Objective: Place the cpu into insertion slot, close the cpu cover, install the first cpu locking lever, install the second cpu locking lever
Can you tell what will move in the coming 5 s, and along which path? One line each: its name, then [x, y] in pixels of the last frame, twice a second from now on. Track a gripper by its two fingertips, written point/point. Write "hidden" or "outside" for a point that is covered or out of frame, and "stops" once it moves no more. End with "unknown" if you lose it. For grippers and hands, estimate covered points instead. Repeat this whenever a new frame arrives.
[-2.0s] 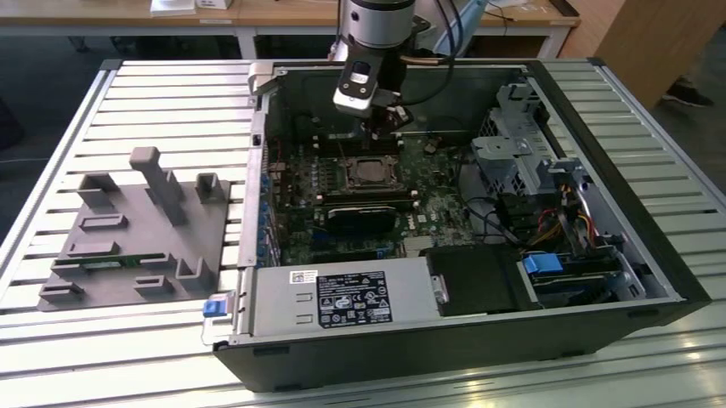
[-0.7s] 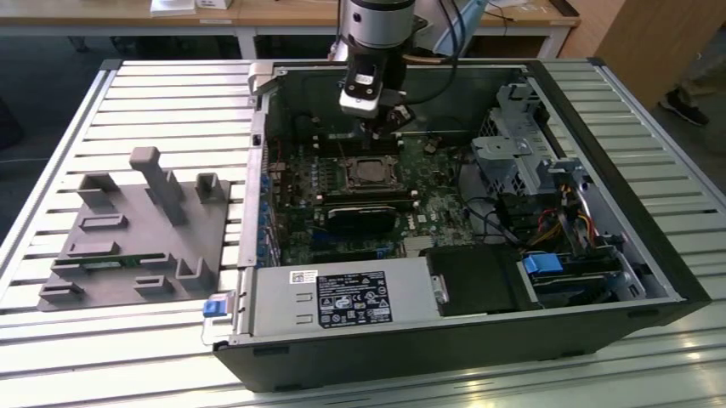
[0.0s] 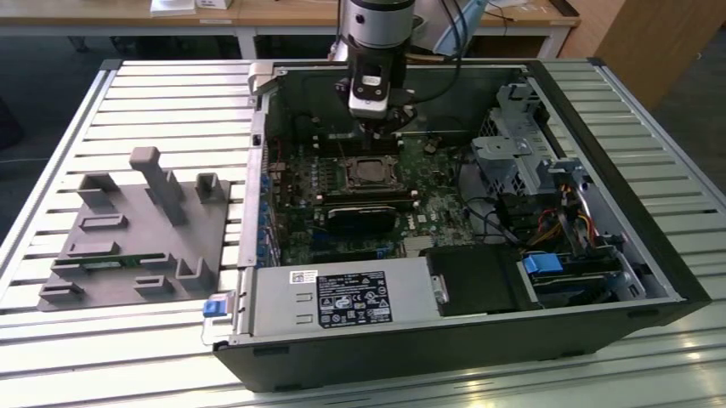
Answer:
gripper: [372, 153]/[372, 153] [368, 153]/[368, 153] [362, 153]/[362, 153] [362, 153]/[362, 153] [362, 153]/[362, 152] [362, 152]/[362, 152] [362, 152]/[362, 152] [362, 152]/[361, 152] [361, 152]/[361, 152] [360, 153]/[360, 153] [354, 153]/[353, 153]

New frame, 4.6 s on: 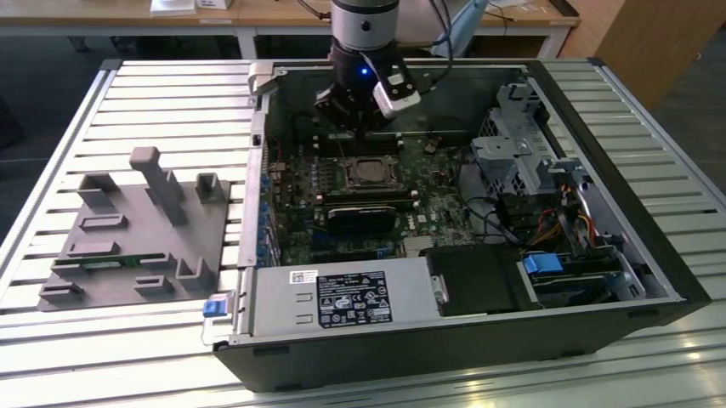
gripper: [360, 153]/[359, 153] [351, 153]/[351, 153] [341, 154]/[341, 154] [336, 154]/[336, 154] [331, 154]/[331, 154] [328, 152]/[328, 152] [328, 149]/[328, 149] [328, 146]/[327, 146] stops

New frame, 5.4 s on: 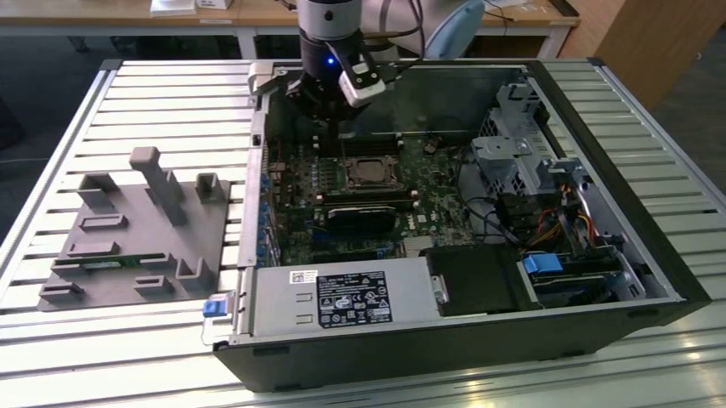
metal cpu locking lever: [343, 148] [349, 148] [362, 149] stops
gripper: [333, 143]/[333, 143] [341, 142]/[341, 142] [345, 143]/[345, 143] [345, 142]/[345, 142] [346, 142]/[346, 142] [350, 142]/[349, 142] [352, 144]/[351, 144] [356, 146]/[355, 146] [359, 146]/[359, 146] stops

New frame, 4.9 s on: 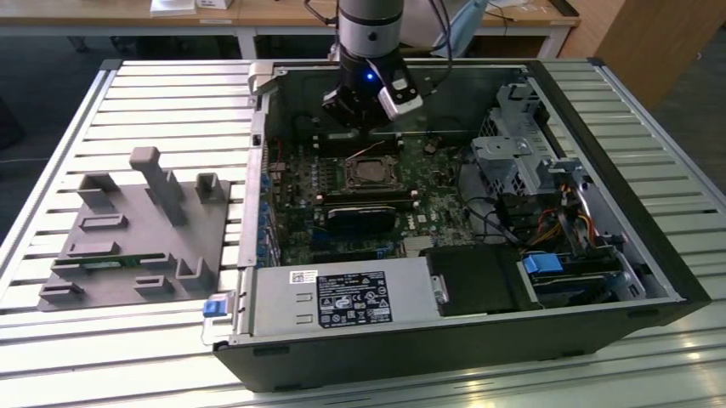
gripper: [362, 148]/[362, 148] [365, 148]/[365, 148] [368, 148]/[368, 148] [370, 149]/[370, 149] [372, 149]/[372, 149] [374, 149]/[374, 149] [375, 151]/[375, 151] [375, 153]/[375, 153] stops

